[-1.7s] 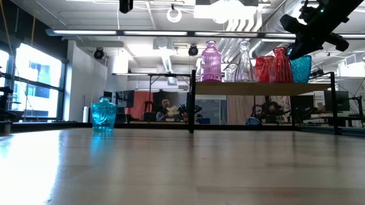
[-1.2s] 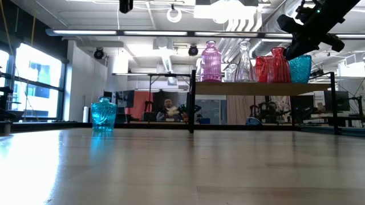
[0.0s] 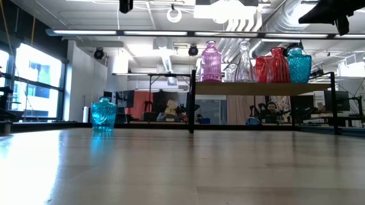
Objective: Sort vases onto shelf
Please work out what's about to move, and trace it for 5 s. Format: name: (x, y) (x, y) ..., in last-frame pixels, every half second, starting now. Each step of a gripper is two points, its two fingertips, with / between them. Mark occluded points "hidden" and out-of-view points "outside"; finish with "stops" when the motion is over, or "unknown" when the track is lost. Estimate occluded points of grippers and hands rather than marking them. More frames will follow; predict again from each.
robot's left gripper: outside outside outside outside outside outside outside outside (158, 26)/(160, 20) (121, 62)/(124, 60) (107, 65)/(110, 65)
robot's right gripper: (298, 23)/(298, 23) (303, 15)/(303, 15) (306, 16)/(306, 17) (301, 23)/(297, 31) (301, 32)/(289, 58) (306, 31)/(291, 61) (306, 31)/(291, 61) (306, 32)/(291, 61) (299, 36)/(289, 63) stops

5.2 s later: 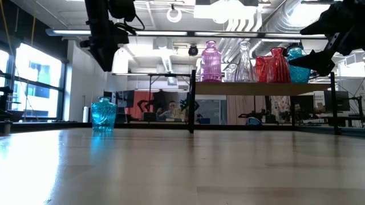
teal starburst glass vase: (104, 114) (104, 114) (104, 114) (103, 114) (103, 114) (106, 111) (113, 103) (117, 92) (137, 72) (168, 44) (197, 9)
robot's left gripper: (107, 65)/(110, 65) (101, 73)/(104, 73) (101, 82)/(105, 82) (102, 94)/(105, 94) (101, 97)/(103, 97) (103, 94)/(104, 94) (109, 86)/(110, 85) (113, 72)/(114, 71) (125, 60)/(126, 59) (156, 35)/(156, 33) (181, 1)/outside
robot's right gripper: (299, 36)/(289, 63) (299, 36)/(289, 63) (299, 36)/(289, 63) (299, 36)/(289, 63) (299, 36)/(289, 63) (299, 36)/(289, 63) (297, 36)/(289, 64) (295, 36)/(290, 66) (291, 39)/(289, 68) (289, 39)/(289, 69) (287, 40)/(290, 71)

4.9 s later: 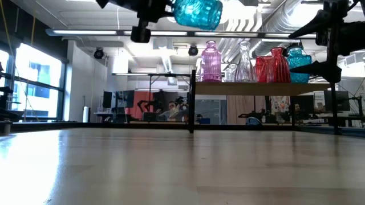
teal starburst glass vase: (196, 11) (203, 1) hidden hidden hidden (172, 8) (165, 12) (165, 10) stops
robot's left gripper: (178, 6)/(179, 3) outside outside outside outside outside (151, 1)/outside outside outside outside outside
robot's right gripper: (287, 40)/(289, 71) (287, 26)/(286, 59) (276, 1)/(270, 38) outside/(252, 15) outside/(232, 12) outside/(203, 9) outside/(173, 19) outside/(155, 31) outside/(154, 28) outside/(155, 28) outside/(154, 25)

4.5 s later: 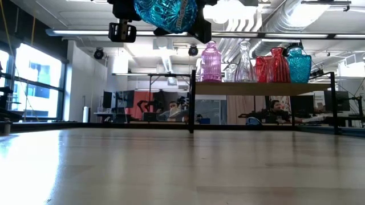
teal starburst glass vase: (166, 9) (167, 9) (168, 9) (169, 8) (175, 8) hidden hidden hidden hidden hidden hidden
robot's left gripper: outside outside outside outside outside outside outside outside (83, 1)/outside (85, 18)/(85, 12) (88, 32)/(88, 26)
robot's right gripper: outside/(155, 28) outside/(154, 25) outside/(156, 28) outside/(159, 31) outside/(164, 30) outside/(182, 5) outside outside outside outside outside

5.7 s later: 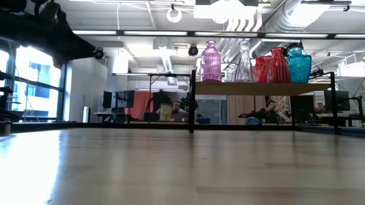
teal starburst glass vase: hidden hidden hidden hidden hidden (318, 19) (317, 28) (316, 36) (315, 42) (313, 49) (311, 53)
robot's left gripper: (96, 47)/(96, 42) (97, 56)/(98, 51) (94, 65)/(95, 61) (92, 68)/(94, 64) stops
robot's right gripper: outside outside outside outside (310, 2)/(312, 16) (304, 20)/(307, 31) (303, 22)/(308, 34) (301, 36)/(308, 46) (300, 44)/(310, 52) (296, 51)/(307, 60) (296, 54)/(308, 61)

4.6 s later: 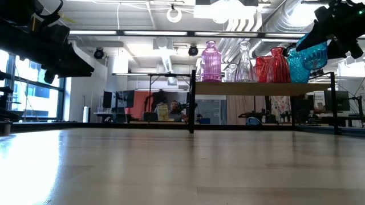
teal starburst glass vase: (312, 51) (311, 54) (310, 56) (311, 57) (310, 59) (309, 60) (308, 61) (308, 62) (308, 64) (307, 62) (306, 61)
robot's right gripper: (296, 51)/(307, 59) (296, 56)/(309, 62) (295, 59)/(310, 63) (295, 59)/(311, 62) (295, 62)/(311, 64) (293, 63)/(310, 65) (293, 65)/(310, 66) (292, 66)/(309, 67) (292, 69)/(311, 69) (292, 66)/(311, 67) (292, 61)/(311, 63)

